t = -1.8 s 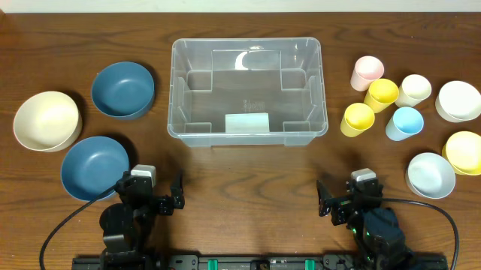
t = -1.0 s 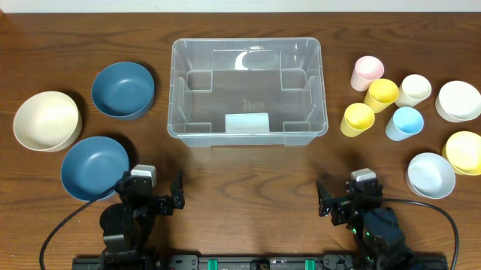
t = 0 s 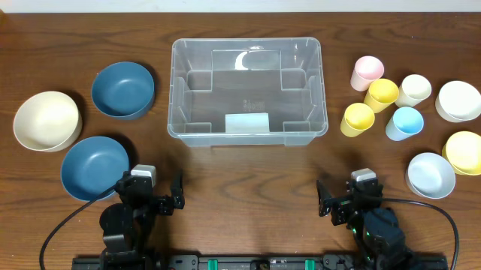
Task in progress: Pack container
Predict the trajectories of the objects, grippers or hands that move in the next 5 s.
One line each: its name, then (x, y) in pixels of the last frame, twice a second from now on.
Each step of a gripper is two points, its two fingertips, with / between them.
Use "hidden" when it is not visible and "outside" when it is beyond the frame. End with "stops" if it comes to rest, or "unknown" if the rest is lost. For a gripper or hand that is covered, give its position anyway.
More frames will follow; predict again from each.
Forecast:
small light gray bowl: (430, 175) (430, 175) (430, 175) (430, 175) (430, 175) (430, 175) (430, 175) (430, 175) (425, 176) (413, 177) (387, 159)
robot's right gripper: (319, 181)/(355, 173) (318, 176)/(355, 169) (335, 169)/(374, 163) (351, 124)/(398, 126) (358, 136)/(404, 143) (402, 164)/(431, 194) (429, 176)/(447, 207) (423, 186)/(436, 214) (423, 195)/(427, 203) (419, 198)/(419, 198) (397, 180)/(397, 180)

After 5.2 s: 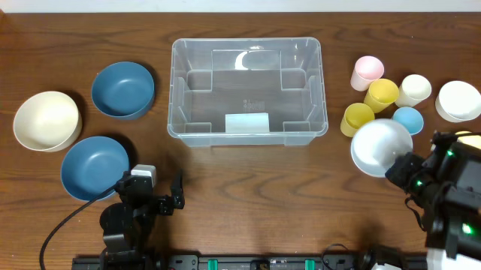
small light gray bowl: (382, 148) (324, 104) (283, 79) (278, 83) (280, 85) stops
robot's right gripper: (400, 155)/(400, 155) (347, 102)/(347, 102) (295, 62)/(295, 62) (298, 80)/(298, 80) (296, 73)/(304, 71) (282, 70)/(292, 65) (342, 56)/(367, 58) (445, 102)/(471, 118) (457, 154)/(471, 172) (466, 167)/(475, 184) (467, 166)/(475, 182)

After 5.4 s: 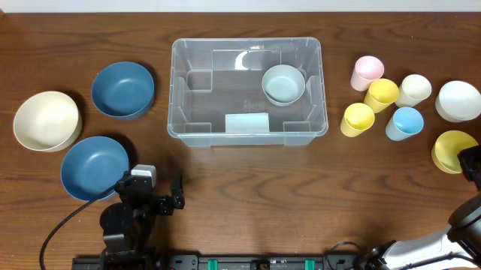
small yellow bowl: (455, 152) (466, 131) (406, 78) (336, 59) (291, 76) (285, 82) stops
robot's right gripper: (467, 173)/(467, 173) (465, 167)/(465, 167) (449, 69)/(449, 69) (314, 59)/(314, 59) (303, 78)/(303, 78) (292, 80)/(307, 81) (288, 44)/(308, 43) (446, 59)/(466, 74) outside (464, 119)/(474, 133) (456, 121)/(464, 132)

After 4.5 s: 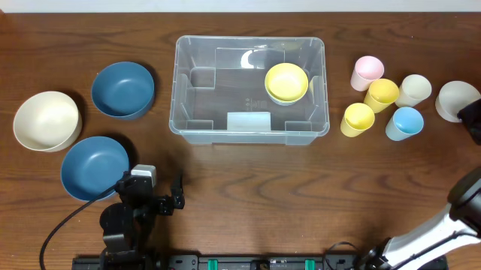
small white bowl: (458, 101) (461, 93) (459, 93) (460, 93) (460, 94) (458, 98) (450, 110) (479, 62) (331, 30) (297, 53) (285, 74)
robot's right gripper: (464, 119)/(474, 133) (456, 121)/(464, 132) (465, 90)/(479, 104) (473, 101)/outside (470, 109)/outside (466, 116)/(473, 124) (461, 127)/(461, 127) outside (346, 31)/(346, 31) (301, 57)/(301, 57) (299, 65)/(311, 67)

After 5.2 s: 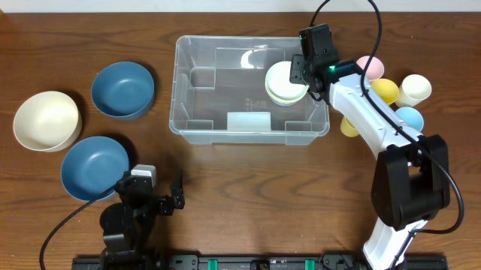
cream cup: (413, 91) (413, 91) (413, 91) (413, 91) (413, 91) (413, 92) (414, 93) (395, 90) (349, 85) (302, 80) (288, 93)
robot's right gripper: (296, 65)/(315, 67) (292, 63)/(311, 63) (392, 64)/(417, 76) (430, 86)/(449, 101) (425, 93)/(441, 106) (426, 99)/(428, 101) (427, 100)/(427, 100) (440, 88)/(440, 88) (414, 58)/(414, 58) (313, 71)/(313, 71) (292, 101)/(292, 101)

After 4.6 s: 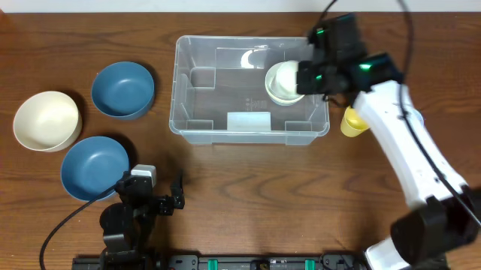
cream cup: (293, 79) (287, 97) (281, 115) (277, 114) stops
yellow cup: hidden hidden (381, 95) (381, 95) (381, 95) (381, 95) (381, 95) (381, 95) (381, 95) (381, 95) (398, 74)
robot's right gripper: (303, 79)/(303, 79) (293, 104)/(293, 104) (293, 110)/(293, 110) (288, 106)/(288, 106) (277, 112)/(293, 109) (282, 82)/(305, 78) (372, 75)/(397, 81) (390, 89)/(410, 97) (394, 83)/(412, 90) (387, 99)/(392, 101) (410, 79)/(410, 79)

